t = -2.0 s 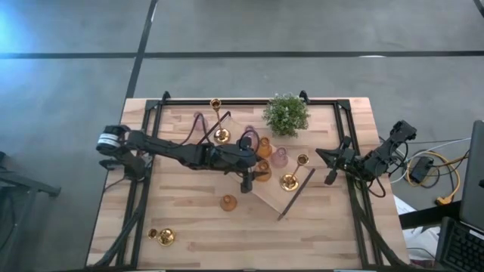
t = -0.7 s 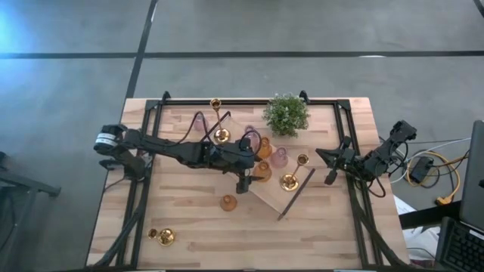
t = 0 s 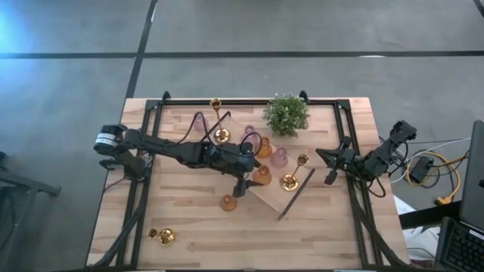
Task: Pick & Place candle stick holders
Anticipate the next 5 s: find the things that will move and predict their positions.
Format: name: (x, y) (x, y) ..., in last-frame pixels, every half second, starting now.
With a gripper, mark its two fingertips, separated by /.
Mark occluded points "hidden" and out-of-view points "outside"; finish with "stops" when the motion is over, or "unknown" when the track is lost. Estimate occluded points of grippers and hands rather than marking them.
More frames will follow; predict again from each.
robot's left gripper: (264, 167)/(262, 183) (265, 174)/(261, 189) (266, 175)/(262, 190) (261, 170)/(258, 185) (239, 166)/(236, 181) (197, 176)/(195, 192) (159, 197)/(161, 212) (138, 217)/(144, 230) (139, 228)/(144, 243) (146, 243)/(151, 257) (151, 245)/(157, 258)

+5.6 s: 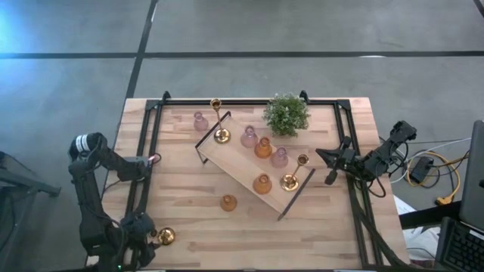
gold metal candlestick: (163, 236) (163, 236) (167, 230) (171, 228) (174, 227) (175, 226) (175, 224) (181, 210) (199, 181) (217, 162) (232, 156)
robot's left gripper: (153, 234)/(159, 247) (156, 228)/(162, 241) (159, 225)/(163, 235) (165, 227)/(166, 228) (166, 227)/(167, 234) (171, 220)/(173, 232) (175, 219)/(176, 225) (183, 213)/(183, 214) (201, 174)/(201, 175) (225, 159)/(226, 160) (235, 151)/(235, 152)

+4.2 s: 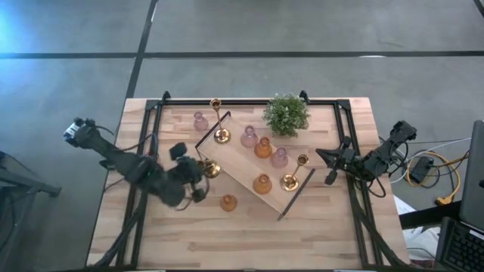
gold metal candlestick: (208, 168) (224, 159) (237, 157) (246, 160) (250, 159) stops
robot's left gripper: (211, 164)/(211, 165) (229, 155)/(230, 156) (240, 151)/(241, 152) (251, 154)/(251, 155) (253, 152)/(253, 153) (253, 152)/(253, 153) (254, 153)/(254, 154) (253, 153)/(254, 155) (253, 150)/(255, 156) (249, 147)/(253, 159) (242, 146)/(246, 157)

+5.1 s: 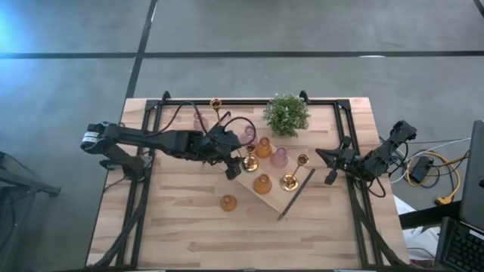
robot's left gripper: (240, 146)/(244, 157) (237, 149)/(241, 160) (230, 156)/(234, 167) (205, 155)/(210, 168) (194, 147)/(201, 159) (202, 171)/(205, 184) (210, 194)/(209, 207) (208, 197)/(206, 209) (214, 195)/(212, 207) (227, 192)/(225, 211) (234, 193)/(232, 212)

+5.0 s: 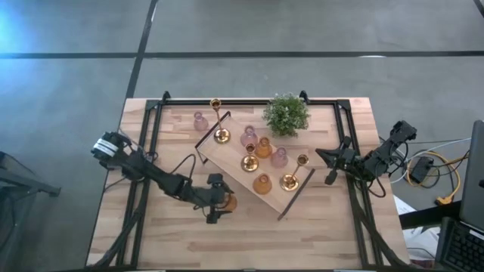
amber glass candle holder: (228, 202) (228, 202) (228, 202) (228, 202) (223, 185) (217, 168) (218, 160) (224, 156) (229, 153) stops
robot's left gripper: (234, 193)/(232, 212) (234, 194)/(233, 211) (233, 195)/(232, 209) (234, 198)/(234, 205) (230, 198)/(229, 205) (216, 162)/(217, 169) (223, 145)/(226, 152) (234, 144)/(236, 150) (236, 143)/(238, 149) (235, 141)/(238, 152) (229, 139)/(233, 152)

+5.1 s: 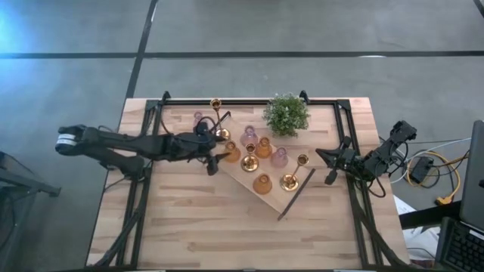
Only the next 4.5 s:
robot's left gripper: (227, 139)/(231, 152) (211, 157)/(211, 170) (228, 191)/(222, 205) (250, 197)/(246, 210) (257, 199)/(256, 201) (259, 191)/(259, 191) (260, 187)/(260, 187) (264, 189)/(264, 189) (265, 181)/(265, 181) (265, 180)/(265, 180)

